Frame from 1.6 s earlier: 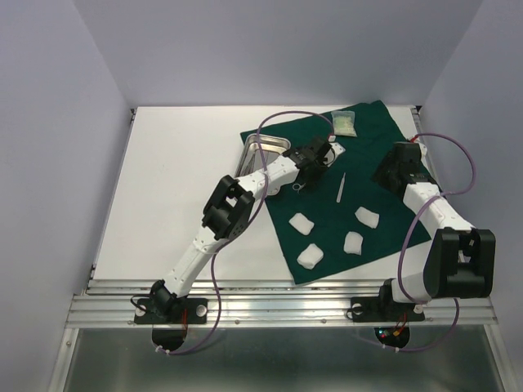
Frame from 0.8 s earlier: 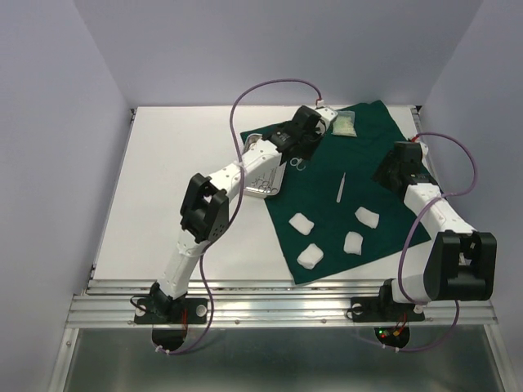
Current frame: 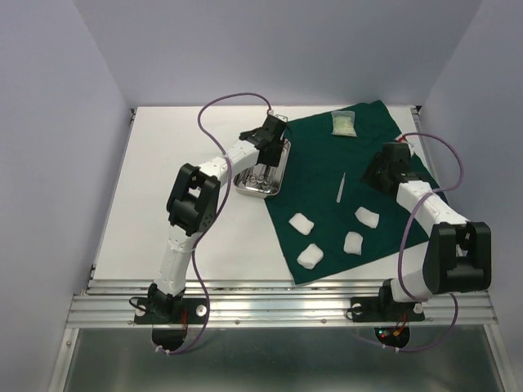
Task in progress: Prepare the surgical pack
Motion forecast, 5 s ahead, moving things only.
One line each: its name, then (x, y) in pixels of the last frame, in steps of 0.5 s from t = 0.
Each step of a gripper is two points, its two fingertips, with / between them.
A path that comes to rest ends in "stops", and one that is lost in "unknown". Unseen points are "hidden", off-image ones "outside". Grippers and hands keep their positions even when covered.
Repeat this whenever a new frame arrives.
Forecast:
left gripper: (264, 165)/(272, 167) (262, 153)/(273, 155) (261, 147)/(274, 148) (261, 148)/(274, 150) (261, 149)/(274, 151) (261, 151)/(274, 153) stops
right gripper: (362, 180)/(373, 188) (345, 187)/(355, 193) (332, 189)/(341, 193) (325, 182)/(335, 187) (331, 176)/(342, 181) (358, 170)/(368, 176) (375, 167)/(385, 173) (380, 168)/(387, 173) (382, 169)/(388, 173) (382, 168)/(389, 173) (371, 169)/(379, 174)

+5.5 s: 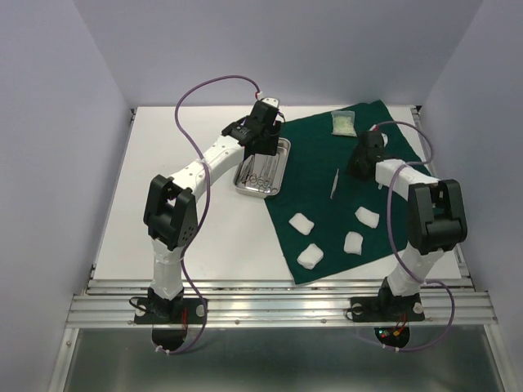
slim steel tweezers: (383, 175) (384, 175) (384, 175) (383, 174) (383, 175) (383, 175) (382, 176) (384, 173) (353, 177) (315, 183) (314, 182)
left gripper: (261, 154)/(274, 155) (261, 154)/(274, 156) (261, 154)/(274, 156) (261, 154)/(274, 156) (261, 154)/(274, 156) (261, 154)/(274, 156) (261, 154)/(274, 156) (261, 154)/(274, 156) (261, 155)/(274, 156) (261, 155)/(275, 157) (280, 163)/(293, 166)
right gripper: (346, 171)/(357, 178) (364, 173)/(374, 179) (376, 174)/(384, 178) (378, 173)/(385, 177) (378, 172)/(386, 176) (377, 172)/(386, 176) (380, 171)/(386, 174) (383, 169)/(387, 171) (352, 173)/(356, 175) (313, 180)/(317, 180) (335, 171)/(345, 176)

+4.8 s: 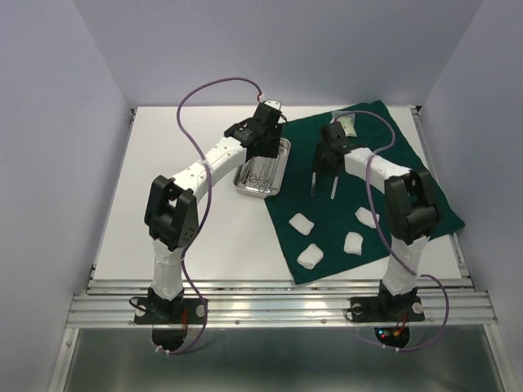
slim steel tweezers: (314, 182) (314, 182) (314, 182) (314, 182) (313, 179) (311, 172) (305, 172) (297, 176) stops
left gripper: (263, 157)/(276, 158) (306, 173)/(319, 176) (308, 179)/(319, 182) (310, 186)/(316, 187) (310, 185)/(314, 187) (307, 177)/(311, 178) (299, 171)/(305, 173) (288, 168)/(297, 170) (291, 175)/(300, 177) (292, 181)/(299, 183) (292, 182)/(296, 183)
right gripper: (312, 171)/(321, 174) (370, 172)/(382, 179) (371, 175)/(382, 182) stops

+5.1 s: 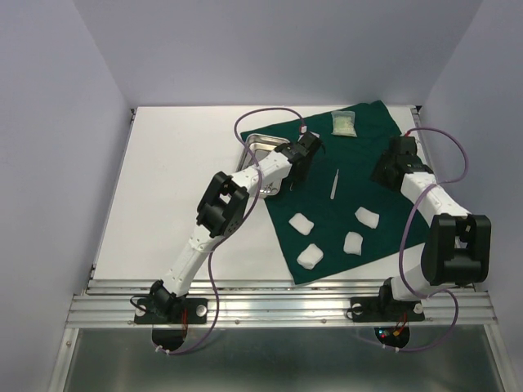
slim steel tweezers: (294, 176) (297, 173) (277, 162) (272, 170) (275, 173) hidden (275, 173) stops
left gripper: (292, 181)/(295, 182) (294, 175)/(298, 176) (275, 163)/(279, 164) (281, 166)/(291, 168) (310, 164)/(323, 168) (326, 182)/(337, 186) (328, 192)/(336, 194) (328, 193)/(336, 195) (322, 186)/(330, 189) (288, 162)/(300, 165) (274, 155)/(286, 158)
right gripper: (371, 178)/(382, 185) (371, 178)/(382, 185) (371, 178)/(382, 185) (371, 178)/(382, 185) (370, 178)/(382, 185) (370, 178)/(382, 185) (371, 179)/(382, 185) (371, 179)/(383, 185) (366, 179)/(378, 185) (339, 177)/(349, 183) (333, 180)/(341, 184)

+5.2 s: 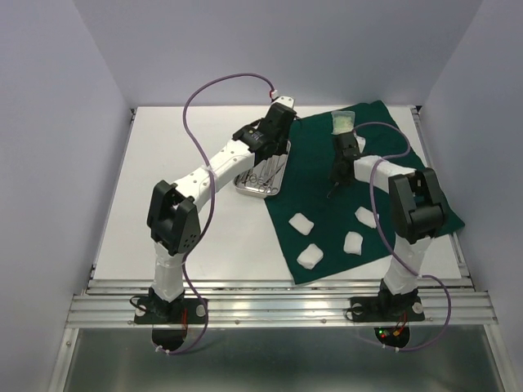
pointed steel tweezers: (335, 186) (331, 185) (323, 185) (313, 185) (310, 185) (310, 185) (309, 185) (307, 185) (305, 173) (268, 167) (254, 169)
left gripper: (270, 154)/(283, 156) (270, 156)/(283, 158) (270, 157)/(282, 159) (271, 158)/(284, 160) (284, 168)/(296, 171) (307, 186)/(317, 189) (305, 190)/(311, 192) (304, 189)/(308, 190) (302, 177)/(306, 178) (265, 169)/(270, 170) (253, 168)/(264, 170)
right gripper: (333, 180)/(340, 184) (329, 180)/(334, 182) (321, 179)/(326, 181) (323, 173)/(331, 177) (342, 170)/(354, 177) (367, 176)/(379, 183) stops

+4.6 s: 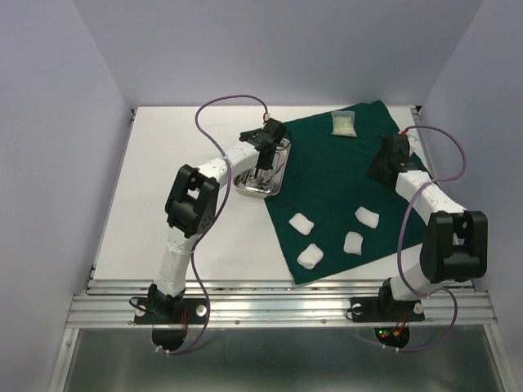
clear bag with pale contents: (344, 123) (344, 123) (344, 123) (344, 123) (344, 123) (346, 122) (333, 141) (320, 165) (315, 176) stops
left gripper: (256, 168)/(261, 169) (253, 167)/(265, 171) (255, 162)/(267, 165) (257, 157)/(269, 160) (258, 154)/(271, 155) (257, 156)/(270, 158) (261, 155)/(276, 157) (272, 161)/(289, 162) (290, 176)/(306, 177) (301, 184)/(314, 184) (306, 185)/(314, 182)
right gripper: (367, 175)/(379, 181) (367, 175)/(379, 181) (358, 158)/(370, 165) (350, 140)/(362, 148) (342, 127)/(353, 135) (346, 131)/(351, 134) (338, 148)/(342, 151) (335, 163)/(343, 167) (346, 171)/(357, 177) (354, 173)/(365, 180) (354, 175)/(365, 181)

